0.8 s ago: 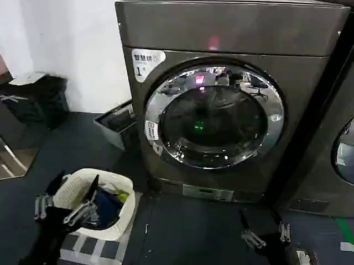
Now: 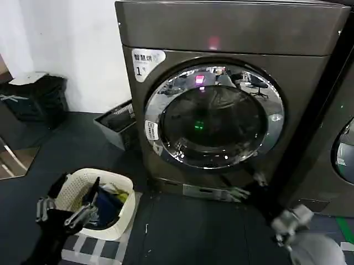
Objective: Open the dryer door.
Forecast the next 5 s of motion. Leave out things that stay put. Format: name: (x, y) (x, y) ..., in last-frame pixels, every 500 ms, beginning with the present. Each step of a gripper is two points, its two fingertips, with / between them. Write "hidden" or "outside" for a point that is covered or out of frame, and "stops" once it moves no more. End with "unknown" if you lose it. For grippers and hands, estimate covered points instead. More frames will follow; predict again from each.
round glass dryer door: (214, 115) (214, 115) (214, 115) (214, 116) (214, 120) (212, 129) (218, 145) (229, 161) (245, 172) (263, 183) (290, 185)
left gripper: (66, 173)/(99, 177) (67, 175)/(99, 179) (68, 177)/(100, 181) (71, 178)/(102, 182) (76, 177)/(105, 182) (83, 174)/(108, 179) (108, 162)/(124, 173) (150, 151)/(163, 165) (186, 161)/(198, 179) (221, 176)/(230, 200) (254, 181)/(263, 208)
right gripper: (220, 176)/(244, 162) (189, 160)/(211, 147) (162, 147)/(181, 133) (149, 145)/(166, 129) (145, 155)/(157, 135) (153, 182)/(157, 155) (173, 219)/(175, 187) (225, 224)/(231, 194) outside outside outside

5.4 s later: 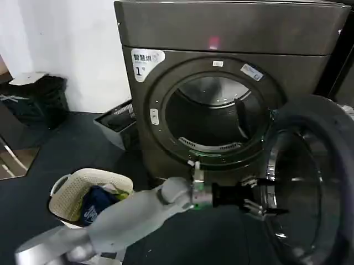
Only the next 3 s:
round glass dryer door: (313, 185) (328, 180) (341, 176) stops
left gripper: (279, 182)/(289, 211) (290, 165)/(303, 192) (296, 148)/(311, 172) (238, 121)/(258, 143) (182, 143)/(195, 167) (126, 170)/(127, 197) (87, 181)/(84, 207)

